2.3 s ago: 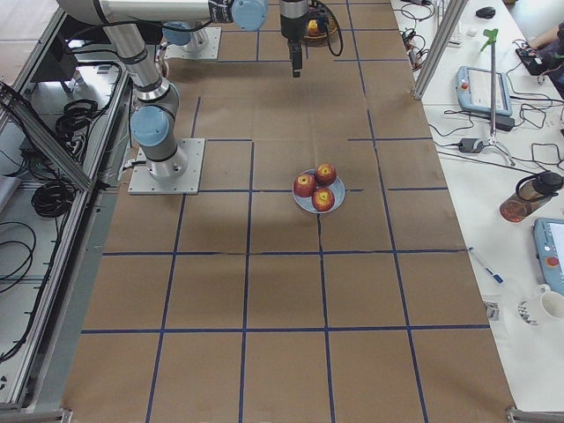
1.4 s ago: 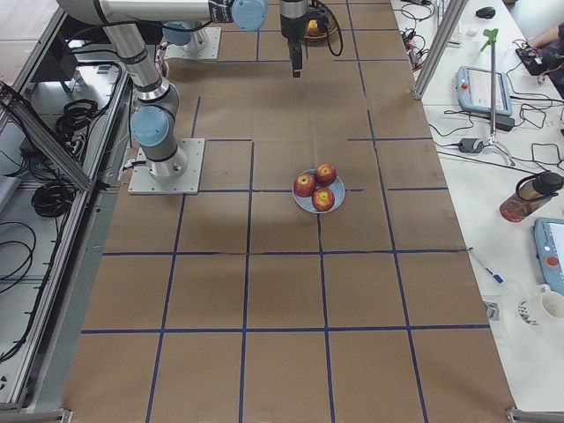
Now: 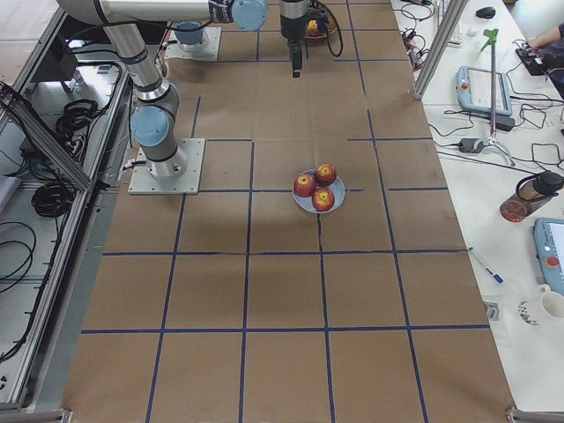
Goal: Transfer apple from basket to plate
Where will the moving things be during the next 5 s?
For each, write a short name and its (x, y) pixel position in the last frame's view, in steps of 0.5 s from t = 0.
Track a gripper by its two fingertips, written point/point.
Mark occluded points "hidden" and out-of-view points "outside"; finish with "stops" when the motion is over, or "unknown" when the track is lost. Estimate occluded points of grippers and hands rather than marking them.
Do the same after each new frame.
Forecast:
yellow-red apple: (313, 27) hidden hidden hidden hidden hidden hidden hidden (307, 80) (308, 86) (309, 92)
robot's left gripper: (304, 2)/(299, 14) (318, 12)/(313, 23) (318, 22)/(313, 32) (317, 27)/(312, 37) (318, 29)/(315, 36) (321, 22)/(320, 29) (320, 33)/(320, 40) (310, 59)/(311, 67) (308, 79)/(309, 87) (308, 87)/(309, 96) (309, 90)/(310, 99)

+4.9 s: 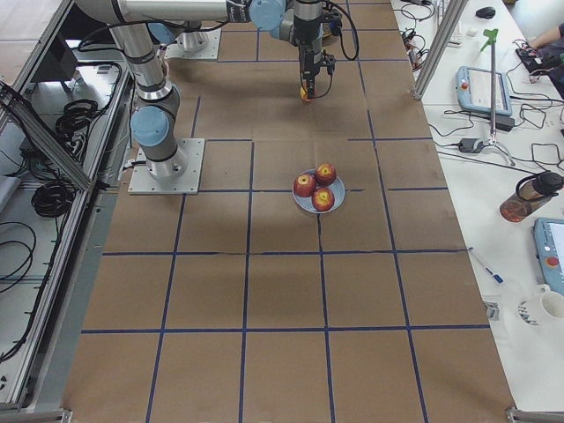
robot's left gripper: (309, 90)/(310, 99) (310, 86)/(310, 100) (311, 71)/(312, 86) (307, 35)/(307, 49) outside/(299, 10) outside outside stops
robot's right gripper: (302, 62)/(306, 79) (303, 62)/(306, 79) (303, 62)/(306, 79) (303, 61)/(306, 78) (305, 58)/(308, 74) (307, 50)/(309, 65) (309, 58)/(311, 71) (311, 70)/(314, 83) (312, 82)/(314, 95) (311, 88)/(313, 100) (313, 90)/(314, 98)

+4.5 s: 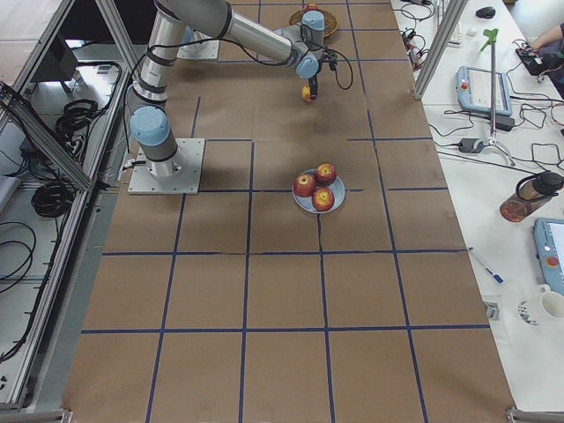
yellow-red apple: (309, 92) (312, 89) (315, 105) (319, 132) (322, 157) (321, 174) stops
robot's right gripper: (311, 88)/(313, 100) (313, 89)/(314, 97) (321, 90)/(322, 98) (325, 124)/(327, 134) (324, 156)/(327, 167) (322, 170)/(325, 182) (323, 174)/(326, 186) (323, 172)/(327, 186) (324, 155)/(330, 175) (313, 111)/(319, 131) (297, 71)/(302, 89)

